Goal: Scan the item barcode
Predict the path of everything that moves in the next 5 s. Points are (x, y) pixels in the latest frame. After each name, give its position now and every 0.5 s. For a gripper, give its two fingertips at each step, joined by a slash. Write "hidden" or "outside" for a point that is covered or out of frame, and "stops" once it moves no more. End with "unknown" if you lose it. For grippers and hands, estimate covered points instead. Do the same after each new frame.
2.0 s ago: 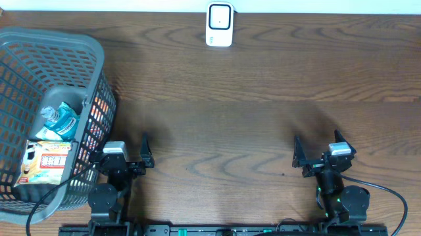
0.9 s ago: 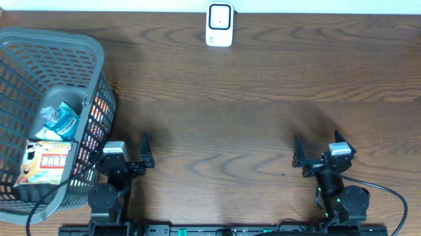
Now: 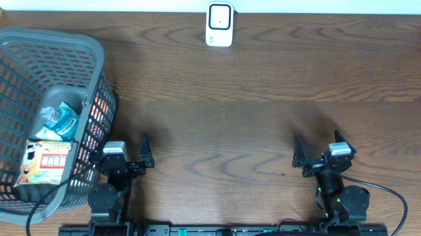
robot's left gripper: (110, 134)/(145, 133) (110, 134)/(145, 133) (110, 134)/(145, 133) (109, 134)/(144, 133) (137, 131)/(168, 142) (133, 122)/(167, 138) (105, 87)/(144, 91) (88, 83)/(130, 81) (30, 78)/(70, 48) (20, 112)/(45, 79) (35, 132)/(41, 96)

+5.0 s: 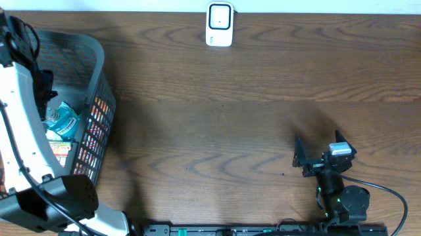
blue mouthwash bottle: (63, 122) (63, 122) (63, 122) (63, 122) (59, 121) (49, 119) (48, 111) (84, 81) (129, 74) (187, 101) (235, 123)
robot's left gripper: (35, 132)/(41, 96) (58, 132)/(52, 100) (61, 125)/(53, 95) (63, 131)/(57, 101) (60, 130)/(56, 108) (57, 125)/(56, 114) (16, 121)/(13, 106) (26, 86)/(23, 69) (144, 69)/(154, 59) (217, 101)/(229, 102) (230, 111)/(241, 114)

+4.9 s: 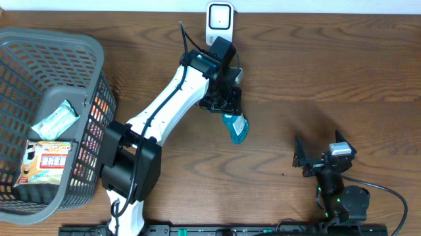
blue mouthwash bottle: (234, 123) (238, 123) (245, 125) (256, 132) (265, 138) (270, 143) (274, 148) (278, 151) stops
robot's left gripper: (229, 111)/(239, 113) (234, 111)/(244, 114) (240, 114)/(249, 117) (255, 126)/(264, 131) (258, 122)/(271, 128) (250, 113)/(273, 122) (229, 92)/(254, 95) (229, 71)/(256, 77) (220, 60)/(250, 66) (164, 54)/(204, 53) (20, 126)/(45, 86)

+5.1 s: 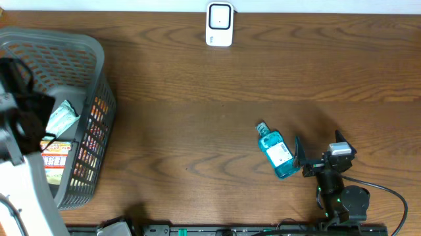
red candy bar: (91, 136) (91, 136) (91, 136) (89, 137) (72, 130) (50, 109) (43, 82) (136, 66) (190, 102) (233, 131) (233, 129)
robot's left gripper: (17, 147)/(34, 105) (48, 154)/(69, 124) (70, 167)/(94, 145) (95, 160)/(97, 158) (81, 141)/(83, 140) (54, 116)/(55, 115) (45, 87)/(46, 85) (158, 72)/(159, 71) (228, 113)/(229, 113) (227, 136)/(248, 125) (218, 110)/(243, 100)

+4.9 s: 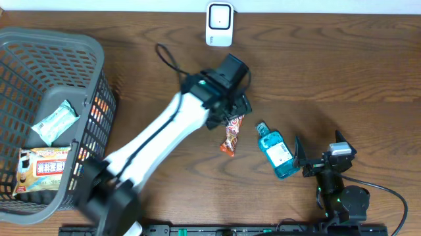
yellow and white snack bag: (52, 169) (52, 169) (52, 169) (52, 169) (52, 169) (52, 169) (52, 169) (51, 168) (30, 132) (87, 118) (145, 104)
robot's left gripper: (221, 117)/(245, 107) (165, 78)/(197, 64) (83, 82)/(114, 59) (15, 128)/(38, 89) (24, 163)/(29, 126) (38, 165)/(41, 136) (56, 181)/(62, 156) (58, 173)/(58, 172) (7, 129)/(6, 126) (69, 92)/(70, 90) (164, 88)/(166, 87)

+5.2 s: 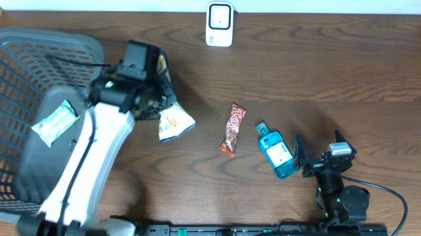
yellow and white snack bag: (168, 98) (174, 111) (195, 123) stops
pale green wipes packet: (56, 123) (56, 123) (56, 123) (56, 123) (56, 123) (56, 123) (56, 123) (58, 123) (60, 123) (55, 117) (38, 96)
robot's left gripper: (164, 99)/(166, 98) (170, 107)/(172, 106) (183, 116)/(211, 116) (183, 87)/(219, 87) (81, 63)/(123, 43) (20, 133)/(30, 93) (55, 130)/(52, 100) (67, 136)/(56, 112) (66, 137)/(61, 127) (51, 122)/(51, 121) (40, 89)/(40, 87)

